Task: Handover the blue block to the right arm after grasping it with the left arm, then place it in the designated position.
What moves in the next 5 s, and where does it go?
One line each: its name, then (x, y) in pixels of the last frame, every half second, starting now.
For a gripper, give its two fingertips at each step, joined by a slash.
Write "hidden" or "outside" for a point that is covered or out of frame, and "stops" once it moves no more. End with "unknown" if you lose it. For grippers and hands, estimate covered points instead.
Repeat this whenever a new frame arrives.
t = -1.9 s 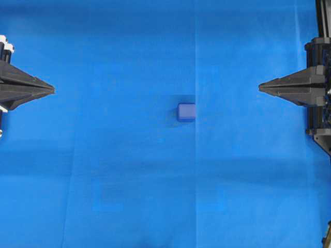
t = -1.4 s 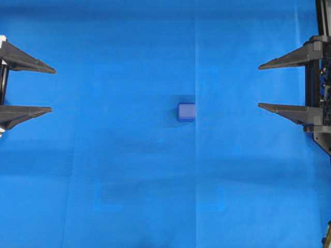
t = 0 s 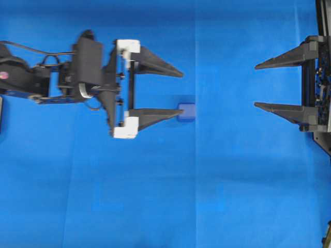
robot's left gripper: (181, 70)/(180, 116) (196, 67)/(197, 111) (198, 81)/(199, 122) (194, 87)/(193, 126) (194, 86)/(193, 126) (193, 86)/(193, 125) (194, 86)/(194, 125) (191, 88)/(192, 125) (190, 97)/(192, 131) (187, 100)/(190, 132) (187, 101)/(190, 131)
robot's right gripper: (261, 110)/(258, 63) (260, 110)/(257, 63) (259, 110)/(257, 64) (259, 110)/(256, 64) (259, 110)/(256, 64) (258, 110)/(256, 64) (258, 111)/(256, 64) (256, 111)/(254, 65) stops

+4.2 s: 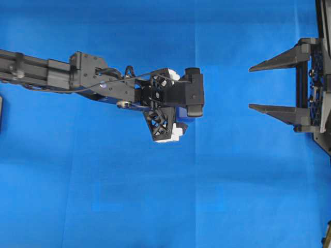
blue block: (186, 112) (186, 112) (186, 111) (186, 113) (186, 112) (188, 104) (190, 97) (190, 93) (190, 93) (187, 92) (177, 88)
robot's left gripper: (188, 101)/(190, 134) (187, 100)/(190, 131) (188, 108)/(189, 125) (188, 110)/(189, 126) (188, 108)/(189, 126) (187, 97)/(187, 117) (192, 91)/(192, 112) (192, 89)/(193, 110) (192, 89)/(193, 110) (191, 89)/(192, 110) (182, 83)/(182, 105)

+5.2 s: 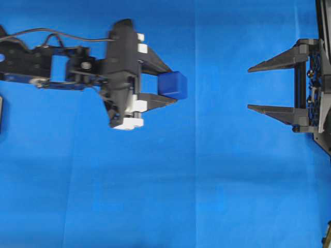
blue block: (172, 85) (160, 85) (148, 84) (144, 84) stops
robot's left gripper: (175, 80)/(176, 103) (149, 77)/(149, 101) stops
robot's right gripper: (253, 112)/(251, 67) (253, 112)/(251, 66) (253, 112)/(251, 66) (253, 114)/(251, 67) (251, 113)/(252, 68) (251, 112)/(254, 77) (251, 113)/(254, 79) (250, 115)/(254, 80) (250, 115)/(254, 80) (231, 119)/(231, 87) (181, 119)/(171, 92)

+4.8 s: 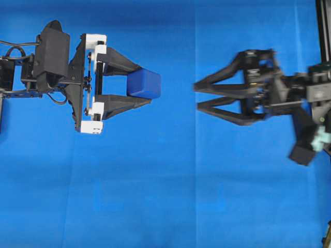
blue block: (144, 84) (144, 84) (144, 84) (144, 83) (144, 83) (144, 83) (143, 83) (157, 82) (180, 83) (187, 85) (194, 88)
robot's left gripper: (148, 77)/(147, 100) (148, 77)/(147, 100) (148, 76)/(147, 100) (148, 77)/(147, 100) (148, 76)/(147, 100) (148, 76)/(147, 100) (148, 69)/(146, 115) (143, 69)/(141, 114) (139, 68)/(137, 114) stops
robot's right gripper: (204, 119)/(198, 90) (157, 117)/(144, 93) (146, 112)/(130, 89) (146, 108)/(130, 86) (143, 99)/(134, 87) (143, 99)/(134, 86) (143, 100)/(134, 87) (151, 99)/(142, 86) (185, 97)/(179, 85) (191, 97)/(185, 83) (190, 103)/(186, 78)

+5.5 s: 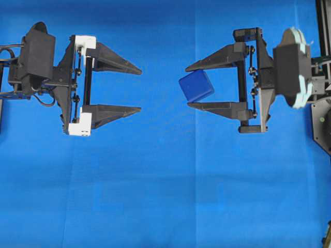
blue block: (197, 86) (197, 86) (197, 86) (197, 86) (199, 86) (210, 90) (213, 91) (212, 92) (203, 106) (193, 113) (185, 114)
robot's right gripper: (191, 102)/(190, 75) (191, 102)/(190, 76) (191, 102)/(190, 76) (191, 102)/(190, 76) (192, 100)/(192, 74) (202, 105)/(205, 81) (204, 105)/(207, 82) (204, 105)/(207, 82) (195, 122)/(195, 101) (185, 128)/(186, 110) (177, 129)/(179, 112)

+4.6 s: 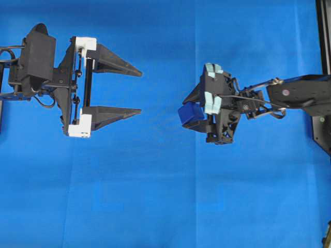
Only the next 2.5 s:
blue block: (191, 114) (184, 114) (184, 113) (188, 113) stops
robot's right gripper: (184, 128)/(185, 110) (177, 128)/(179, 111) (177, 126)/(178, 109) (176, 131)/(179, 102) (174, 129)/(178, 101) (179, 119)/(184, 87)

